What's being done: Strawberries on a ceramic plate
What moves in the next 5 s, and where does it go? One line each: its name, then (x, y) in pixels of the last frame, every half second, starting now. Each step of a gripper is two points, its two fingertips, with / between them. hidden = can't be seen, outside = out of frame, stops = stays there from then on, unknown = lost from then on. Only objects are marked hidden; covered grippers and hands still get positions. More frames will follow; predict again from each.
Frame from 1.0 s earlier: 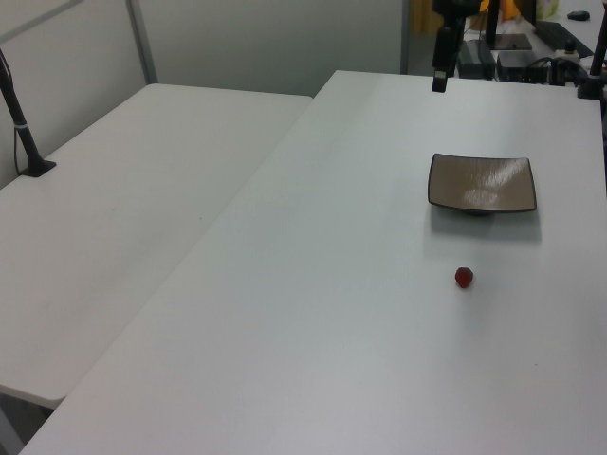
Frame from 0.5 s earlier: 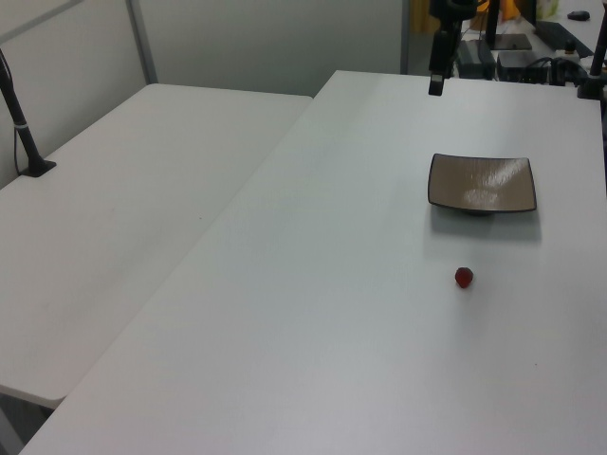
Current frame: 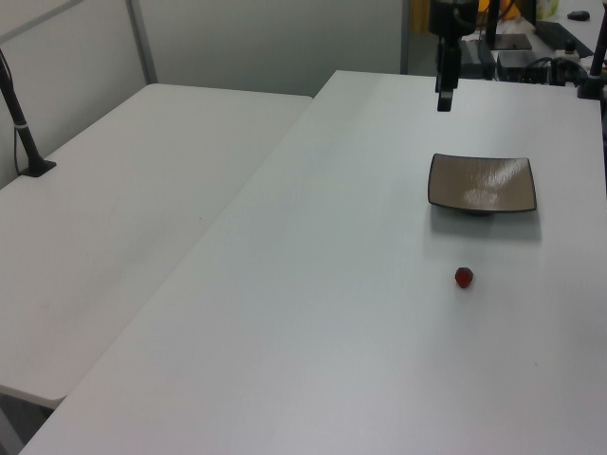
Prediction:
red strawberry: (464, 277) (464, 277) (464, 277) (464, 277) (464, 277) (464, 277) (464, 277) (464, 277) (464, 273) (468, 244) (470, 184)
gripper: (441, 94)/(444, 111) (449, 128)/(464, 146) (459, 172)/(478, 192) (458, 218)/(481, 243) (451, 235)/(476, 261) (445, 250)/(471, 276) (449, 263)/(471, 285) (454, 272)/(466, 284) (455, 273)/(464, 282) (459, 244)/(468, 252) (464, 178)/(472, 185)

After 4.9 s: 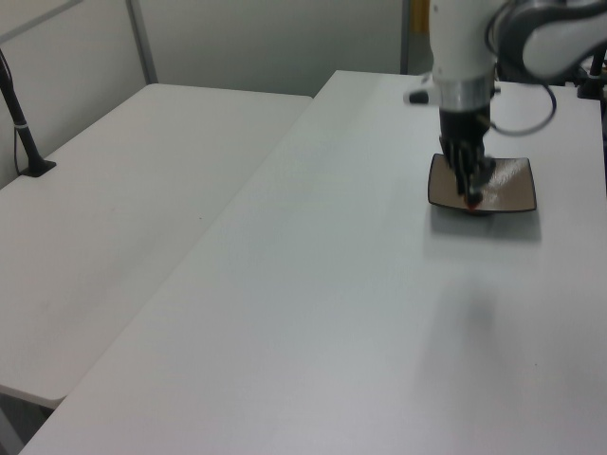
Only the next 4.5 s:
red strawberry: (472, 198) (462, 126) (471, 106) (479, 146) (476, 177) (472, 195) stops
gripper: (464, 194)/(472, 201) (454, 122)/(460, 128) (465, 101)/(467, 107) (475, 143)/(477, 148) (470, 172)/(472, 179) (467, 183)/(469, 191) (454, 155)/(454, 175) (460, 82)/(452, 98) (472, 57)/(465, 70) (463, 58)/(455, 71)

